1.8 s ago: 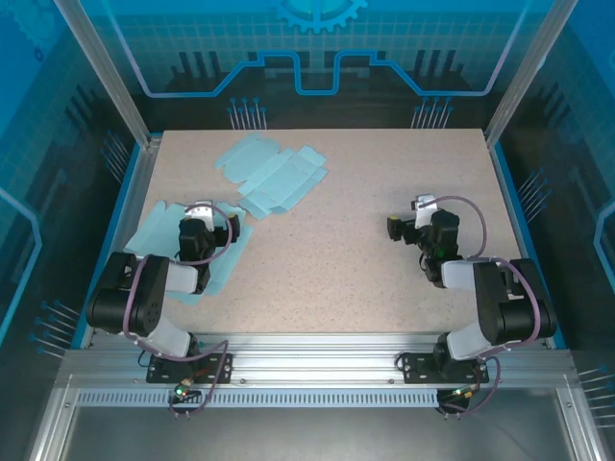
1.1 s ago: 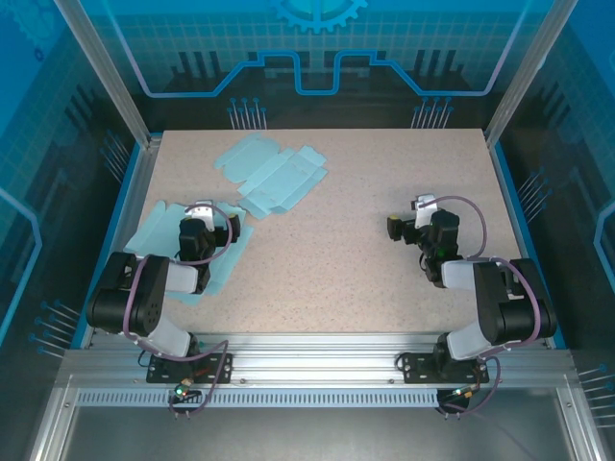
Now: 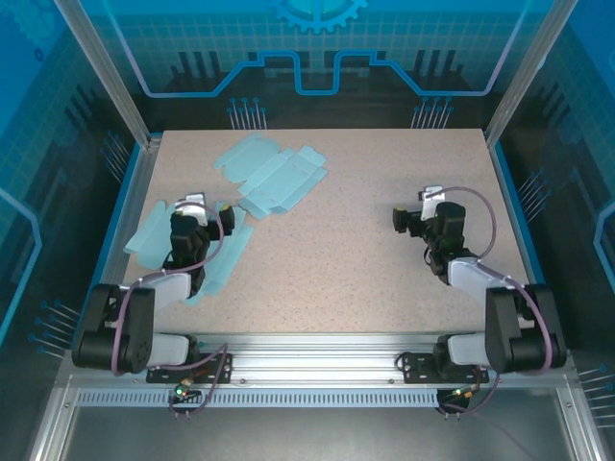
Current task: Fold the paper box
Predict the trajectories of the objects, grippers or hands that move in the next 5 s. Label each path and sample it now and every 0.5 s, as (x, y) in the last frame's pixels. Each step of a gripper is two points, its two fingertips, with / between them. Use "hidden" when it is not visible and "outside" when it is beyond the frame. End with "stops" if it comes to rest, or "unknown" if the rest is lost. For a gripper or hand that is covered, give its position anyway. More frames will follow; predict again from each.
light blue paper box: (272, 175) (272, 175) (272, 175) (272, 175) (273, 175) (290, 180) (314, 190) (324, 194) (324, 193) (325, 192) (342, 166)
robot's left gripper: (190, 209)/(224, 206) (200, 190)/(228, 178) (222, 184)/(248, 169) (234, 184)/(257, 168) (260, 184)/(280, 174) (293, 191)/(308, 187) (332, 208)/(343, 205) (338, 209)/(346, 206) (338, 209)/(346, 206) (325, 197)/(339, 191) (270, 141)/(290, 137)
robot's right gripper: (400, 208)/(433, 204) (391, 191)/(422, 200) (366, 202)/(396, 210) (367, 205)/(397, 214) (369, 206)/(400, 216) (370, 201)/(399, 213) (360, 207)/(377, 220) (360, 221)/(372, 232) (354, 220)/(361, 227) (366, 215)/(367, 215) (375, 176)/(375, 176)

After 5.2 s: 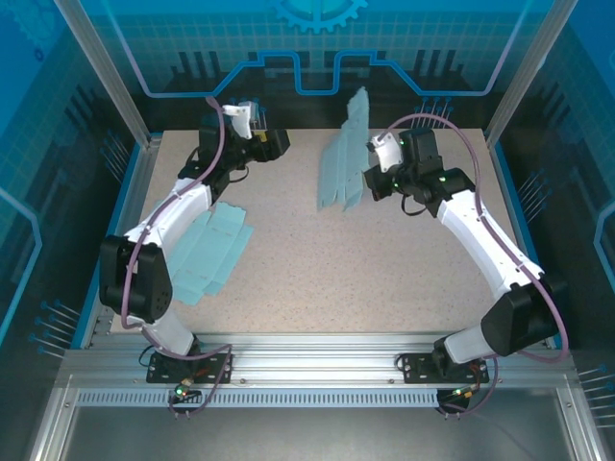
light blue paper box: (344, 159) (313, 184) (317, 194) (321, 203) (323, 207) (321, 206) (329, 185) (338, 209) (348, 233) (359, 240) (366, 230)
robot's left gripper: (267, 135)/(287, 135) (251, 118)/(276, 134) (262, 120)/(275, 155) (302, 166)/(307, 199) (305, 177)/(315, 198) (311, 186)/(312, 189) (316, 167)/(316, 168) (333, 197)/(334, 198) (336, 199)/(336, 199) (337, 208)/(337, 209) (346, 196)/(346, 197)
robot's right gripper: (367, 175)/(368, 175) (360, 179)/(360, 179) (361, 177)/(361, 176) (357, 172)/(357, 171) (358, 171)/(359, 170) (359, 171)/(359, 171) (369, 167)/(392, 148) (427, 137)/(466, 138) (402, 190)/(430, 199) (397, 201)/(419, 210) (394, 190)/(414, 198)

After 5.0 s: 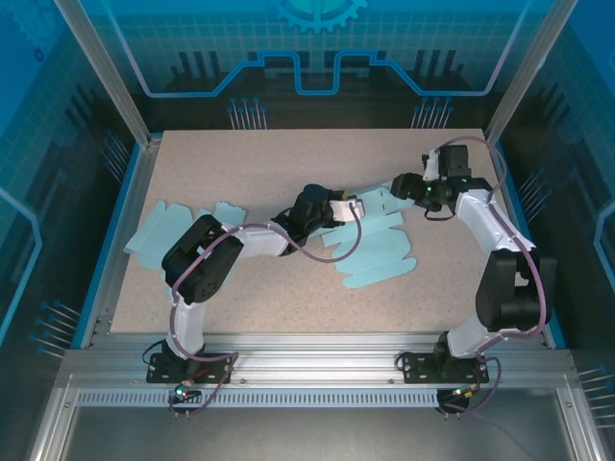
robot's right gripper: (394, 189)/(414, 197) (393, 208)/(408, 218) (388, 212)/(401, 221) (387, 208)/(396, 215) (384, 206)/(390, 210) (369, 210)/(375, 215) (382, 203)/(392, 209) (414, 189)/(424, 196) (409, 171)/(417, 180) (388, 178)/(395, 186) (388, 194)/(397, 203)

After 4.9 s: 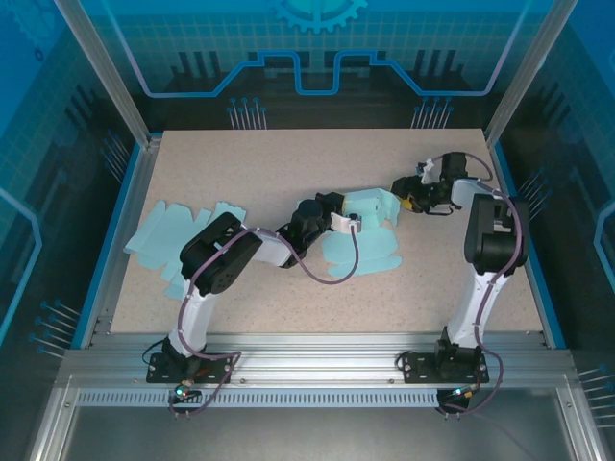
robot's left gripper: (343, 197)/(343, 197) (343, 197)/(343, 197) (342, 196)/(342, 196) (338, 194)/(338, 195) (337, 194)/(337, 194) (339, 194)/(339, 195) (339, 195)/(339, 195) (339, 179)/(346, 206) (290, 151)/(325, 169) (274, 189)/(302, 186) (286, 205)/(312, 201)
robot's right gripper: (388, 192)/(396, 201) (385, 205)/(395, 212) (378, 208)/(391, 213) (373, 204)/(387, 207) (369, 209)/(383, 211) (366, 204)/(379, 205) (366, 202)/(376, 202) (369, 204)/(371, 204) (373, 204)/(375, 204) (372, 206)/(374, 206) (369, 207)/(371, 207)

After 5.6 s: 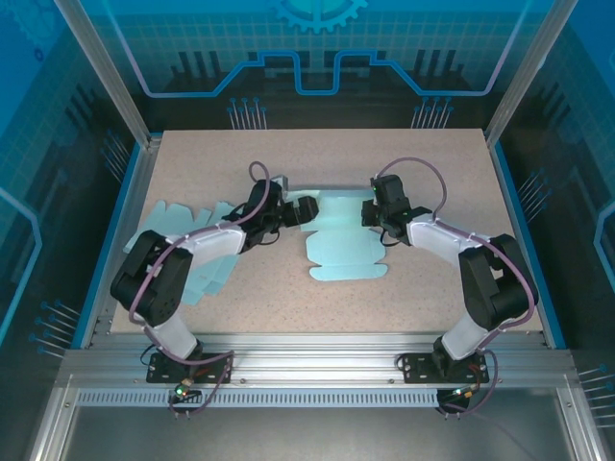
robot's left gripper: (287, 213)/(313, 206) (273, 239)/(296, 228) (298, 236)/(313, 227) (311, 218)/(322, 212) (319, 217)/(328, 212) (303, 226)/(315, 224) (253, 198)/(274, 195) (253, 202)/(269, 197) (272, 202)/(287, 198) (288, 208)/(297, 206) (293, 225)/(300, 223)

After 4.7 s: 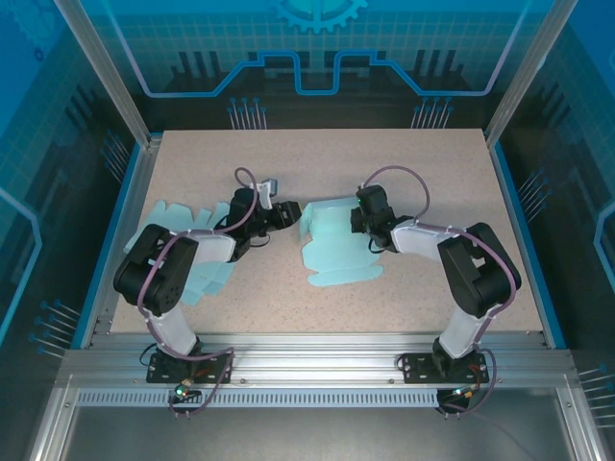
robot's left gripper: (293, 210)/(301, 209) (297, 227)/(305, 226) (304, 217)/(315, 219) (298, 210)/(310, 214) (290, 206)/(306, 212) (256, 200)/(272, 201) (279, 212)/(294, 213) (290, 216)/(304, 220) (293, 222)/(306, 227) (297, 226)/(311, 234) (305, 228)/(317, 237)

